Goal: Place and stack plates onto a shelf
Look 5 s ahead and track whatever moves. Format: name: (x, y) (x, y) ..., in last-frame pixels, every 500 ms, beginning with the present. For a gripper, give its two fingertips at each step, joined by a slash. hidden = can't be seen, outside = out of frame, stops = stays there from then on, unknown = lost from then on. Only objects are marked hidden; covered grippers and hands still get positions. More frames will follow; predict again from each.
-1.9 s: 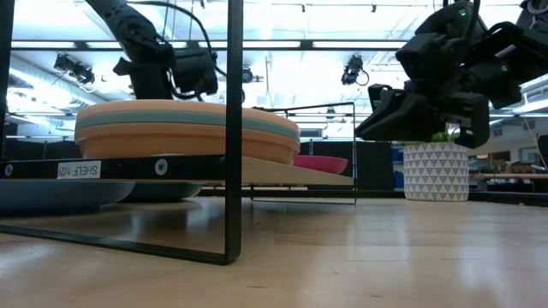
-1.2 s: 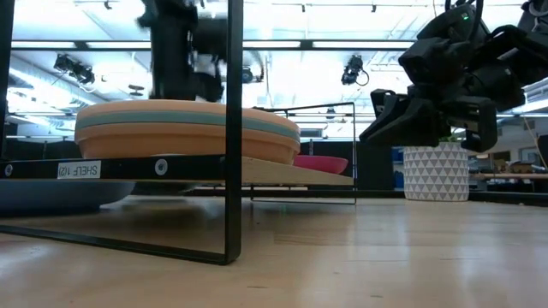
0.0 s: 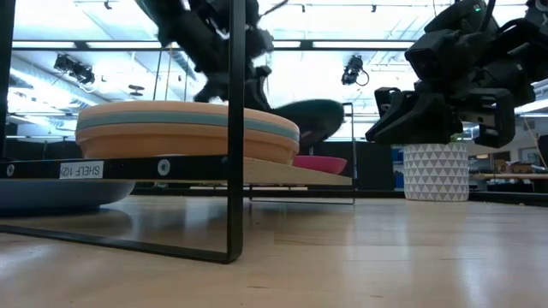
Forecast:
dark green plate: (295, 125) (307, 136) (299, 147) (298, 157) (298, 157) (299, 157) stops
blue plate: (50, 192) (50, 192) (50, 192) (50, 192) (50, 192) (53, 191) (75, 179) (108, 167) (129, 182) (143, 171) (151, 145)
black-framed wooden shelf: (180, 158) (180, 158) (180, 158) (180, 158) (180, 158) (184, 158) (195, 158) (202, 158) stops
robot's left gripper: (275, 123)/(275, 123) (269, 146)/(267, 146) (269, 131)/(264, 135) (185, 118)/(184, 116) (121, 169)/(120, 168) (111, 184)/(107, 184) (116, 165)/(115, 165) (149, 105)/(149, 105) (153, 154)/(153, 155) (127, 191)/(131, 192) (135, 151)/(136, 151)

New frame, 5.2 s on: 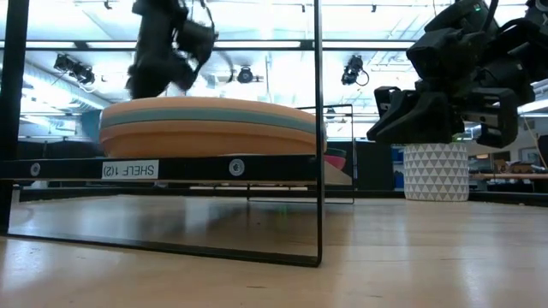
blue plate: (154, 134) (225, 112) (272, 136) (288, 139) (295, 141) (295, 144) (294, 149) stops
robot's left gripper: (141, 122)/(142, 122) (208, 113)/(208, 112) (238, 141)/(240, 141) (251, 131)/(257, 126) (269, 122)/(273, 116) (294, 125)/(293, 119) (294, 128)/(295, 126) (282, 160)/(282, 160) (289, 130)/(290, 125) (271, 108)/(268, 103) (250, 111)/(247, 109)
robot's right gripper: (375, 139)/(367, 137) (374, 138)/(366, 136) (376, 141)/(368, 139) (376, 141)/(368, 139) (377, 144)/(369, 141) (376, 143)/(369, 141) (377, 144)/(369, 142) (378, 146)/(370, 144) (377, 145)/(369, 143) (372, 153)/(366, 151) (406, 156)/(397, 156)

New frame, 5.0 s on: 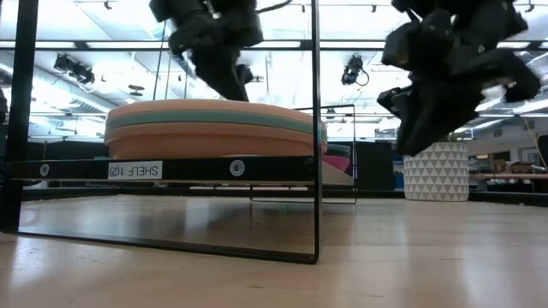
beige plate: hidden hidden hidden (545, 176) (426, 98) (360, 98) (294, 99) (228, 100) stops
robot's left gripper: (250, 111)/(247, 109) (229, 83)/(228, 81) (234, 76)/(234, 74) (243, 71)/(242, 70) (244, 36)/(244, 34) (207, 12)/(206, 9) (180, 9)/(180, 5) (173, 13)/(172, 8) (106, 94)/(102, 89) (11, 118)/(1, 102) outside
robot's right gripper: (406, 156)/(397, 156) outside/(544, 166) outside outside (393, 103)/(392, 104) (294, 76)/(293, 77) (233, 97)/(233, 98) (245, 64)/(240, 72) (302, 81)/(295, 86) (343, 97)/(333, 99) (337, 95)/(330, 97)

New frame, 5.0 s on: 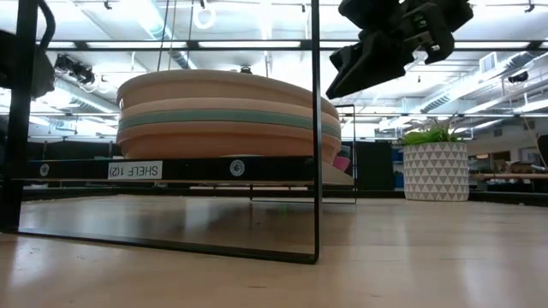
red plate: hidden hidden hidden hidden (225, 53) hidden hidden hidden (298, 145) stops
robot's left gripper: outside outside outside outside (202, 55)/(203, 54) (221, 123)/(223, 122) (248, 129)/(250, 127) (243, 125)/(251, 117) (241, 124)/(247, 119) (253, 104)/(257, 100) (226, 105)/(227, 101)
robot's right gripper: (337, 95)/(330, 97) (337, 95)/(329, 97) (337, 95)/(329, 97) (358, 105)/(351, 106) (378, 59)/(373, 62) (376, 69)/(371, 72) (376, 68)/(371, 72) (376, 69)/(372, 73) (380, 82)/(375, 85) (392, 69)/(386, 74) (406, 69)/(404, 72)

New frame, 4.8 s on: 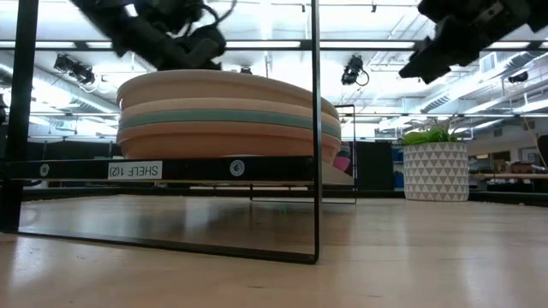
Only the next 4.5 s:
robot's left gripper: (242, 109)/(244, 105) (202, 98)/(202, 94) (162, 109)/(160, 104) (150, 98)/(148, 93) (152, 95)/(149, 89) (152, 92)/(150, 85) stops
robot's right gripper: (403, 72)/(400, 76) (418, 68)/(417, 70) (434, 54)/(433, 56) (429, 72)/(428, 73) stops

